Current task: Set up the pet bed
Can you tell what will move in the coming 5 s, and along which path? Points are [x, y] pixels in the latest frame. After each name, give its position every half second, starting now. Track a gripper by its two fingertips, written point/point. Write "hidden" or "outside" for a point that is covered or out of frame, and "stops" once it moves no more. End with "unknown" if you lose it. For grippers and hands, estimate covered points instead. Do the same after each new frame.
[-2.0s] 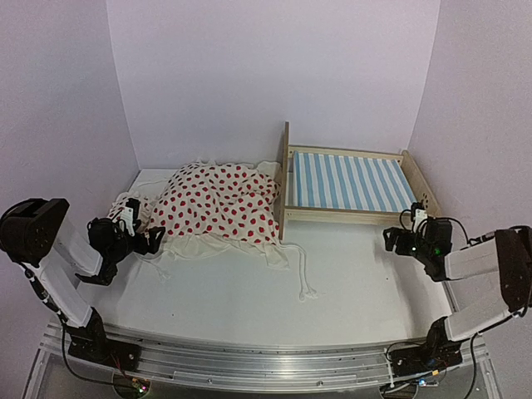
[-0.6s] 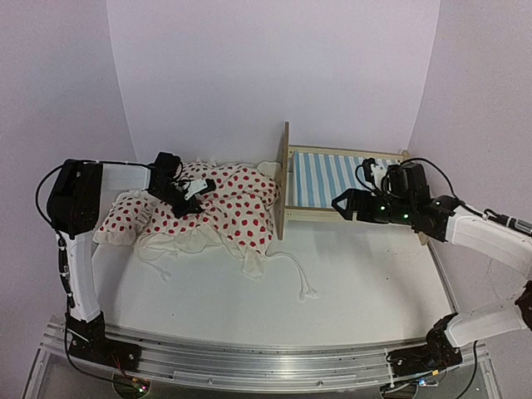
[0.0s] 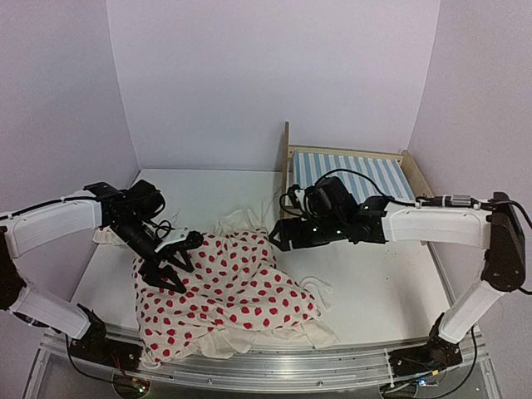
large strawberry-print cushion: [223, 288] [222, 288] [220, 286] [270, 237] [324, 184] [363, 146] [361, 150] [356, 150] [350, 149] [352, 151] [373, 159]
robot's left gripper: [192, 270]/[185, 291] [141, 235]/[154, 254] [147, 259]/[147, 259] [160, 154]/[160, 155] [240, 69]/[241, 69] [326, 76]/[327, 77] [316, 108]/[316, 109] [315, 86]/[316, 86] [317, 57]/[318, 57] [318, 88]/[319, 89] [332, 102]/[333, 103]
robot's right gripper: [270, 239]/[296, 236] [248, 249]/[276, 247] [255, 250]/[255, 250] [267, 157]/[268, 157] [351, 83]/[351, 83] [434, 85]/[434, 85] [428, 107]/[428, 107] [457, 81]/[457, 81] [469, 87]/[469, 87] [427, 123]/[427, 123] [445, 111]/[445, 111]

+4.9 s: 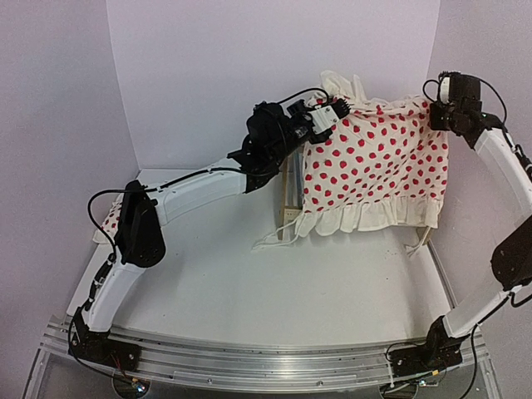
large strawberry-print cushion: [373, 160] [370, 155] [361, 168] [356, 176] [350, 179] [346, 178] [337, 178] [296, 189] [265, 202] stops
wooden pet bed frame: [356, 187] [356, 187] [356, 187] [354, 188] [351, 188] [347, 188] [338, 188] [295, 199] [263, 211] stops
robot's left gripper: [331, 102]/[332, 103] [326, 100]/[327, 101] [314, 126]/[315, 127] [304, 117]/[314, 138] [298, 94]/[315, 117] [255, 138]/[274, 152] [205, 142]/[224, 155] [185, 165]/[202, 181] [183, 187]/[193, 204] [172, 232]/[180, 247] [172, 257]/[178, 269]
robot's right gripper: [443, 113]/[443, 113] [436, 107]/[436, 107] [422, 123]/[423, 123] [404, 147]/[426, 149] [406, 146]/[428, 148] [413, 186]/[426, 188] [408, 188]/[410, 188] [353, 198]/[356, 198] [354, 194]/[373, 196] [306, 171]/[329, 171] [207, 239]/[223, 233]

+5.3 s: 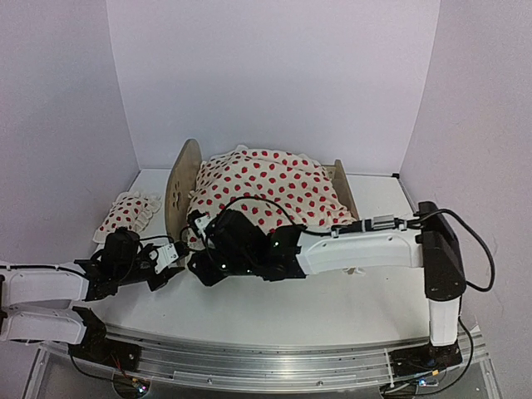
robot's left gripper: [177, 256]/[182, 268] [182, 255]/[186, 265] [185, 260]/[185, 261] [182, 256]/[182, 256] [184, 220]/[184, 221] [188, 197]/[189, 197] [192, 183]/[192, 183] [186, 177]/[186, 177] [185, 175]/[185, 176] [180, 177]/[180, 177] [176, 195]/[175, 195]
robot's right gripper: [191, 265]/[202, 259] [190, 276]/[197, 272] [191, 269]/[197, 266] [189, 259]/[194, 257] [209, 258]/[209, 258] [221, 247]/[221, 247] [217, 240]/[217, 240] [212, 237]/[212, 237] [210, 237]/[210, 237] [204, 238]/[204, 238] [206, 243]/[206, 243]

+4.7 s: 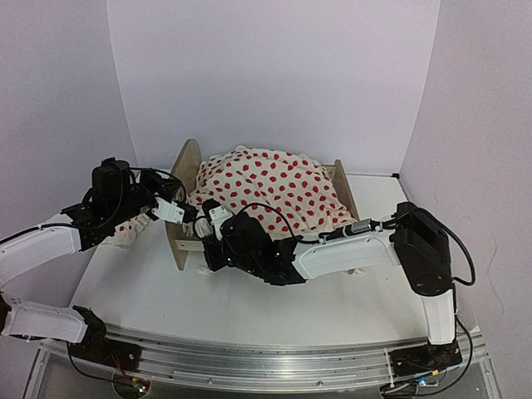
large strawberry-print cushion: [267, 196] [266, 197] [266, 197] [266, 196] [267, 196] [268, 195] [273, 192] [273, 192] [276, 189] [279, 181] [281, 173]
wooden pet bed frame: [263, 211] [263, 211] [263, 211] [263, 210] [263, 209] [264, 208] [265, 204] [265, 204] [266, 203] [269, 197] [273, 192]
robot's left gripper: [178, 183]/[178, 183] [179, 205]/[179, 205] [183, 208]/[180, 233] [189, 230]/[185, 251] [196, 231]/[192, 249] [196, 224]/[194, 242] [215, 212]/[215, 234] [206, 224]/[204, 247] [212, 238]/[211, 243] [224, 222]/[224, 226] [227, 218]/[227, 222]
robot's right gripper: [204, 241]/[204, 241] [207, 244]/[207, 244] [209, 246]/[209, 246] [212, 255]/[214, 254] [220, 263]/[231, 258] [226, 251]/[242, 244] [233, 257]/[250, 248] [235, 256]/[252, 247] [241, 260]/[259, 252] [224, 269]/[238, 259] [205, 263]/[218, 254]

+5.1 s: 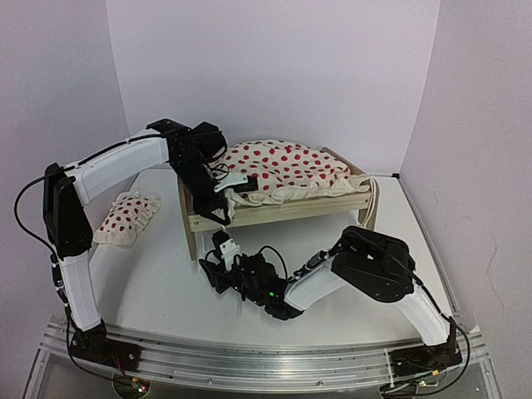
large strawberry-print cushion: [281, 172] [281, 172] [276, 181] [270, 187] [266, 188] stops
wooden pet bed frame: [274, 191] [274, 191] [268, 196] [264, 199] stops
robot's left gripper: [227, 219]/[227, 223] [227, 219]/[228, 223] [217, 229]/[217, 233] [216, 227]/[216, 239] [211, 203]/[205, 236] [196, 256]/[191, 282] [213, 261]/[206, 281] [212, 263]/[212, 264] [197, 264]/[197, 264] [194, 267]/[194, 268] [201, 257]/[201, 257]
robot's right gripper: [201, 261]/[214, 253] [203, 255]/[207, 253] [222, 282]/[222, 282] [213, 284]/[213, 284] [213, 286]/[213, 286] [214, 281]/[214, 281] [205, 278]/[205, 278] [203, 277]/[203, 276] [226, 269]/[240, 261] [229, 278]/[235, 272] [231, 296]/[231, 296]

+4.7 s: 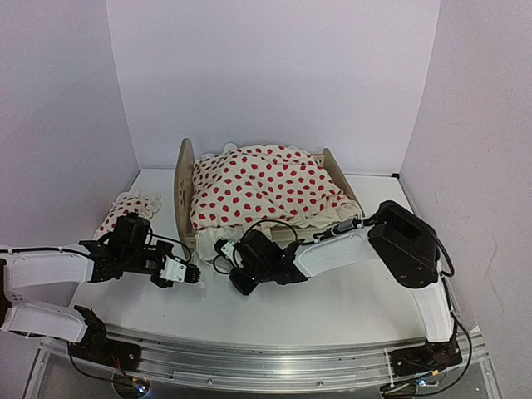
robot's left gripper: [194, 267]/[194, 268] [205, 255]/[205, 255] [211, 258]/[211, 262] [197, 243]/[193, 270] [189, 254]/[184, 279] [191, 259]/[191, 260] [184, 250]/[184, 250] [179, 249]/[179, 250] [178, 248]/[178, 249] [179, 248]/[179, 248] [183, 252]/[183, 252]
robot's right gripper: [233, 277]/[233, 277] [219, 304]/[219, 304] [203, 301]/[203, 301] [201, 294]/[202, 294] [191, 272]/[191, 272] [191, 262]/[191, 262] [201, 240]/[206, 239] [200, 241]/[206, 241] [196, 243]/[203, 243] [200, 244]/[200, 244] [197, 248]/[197, 248]

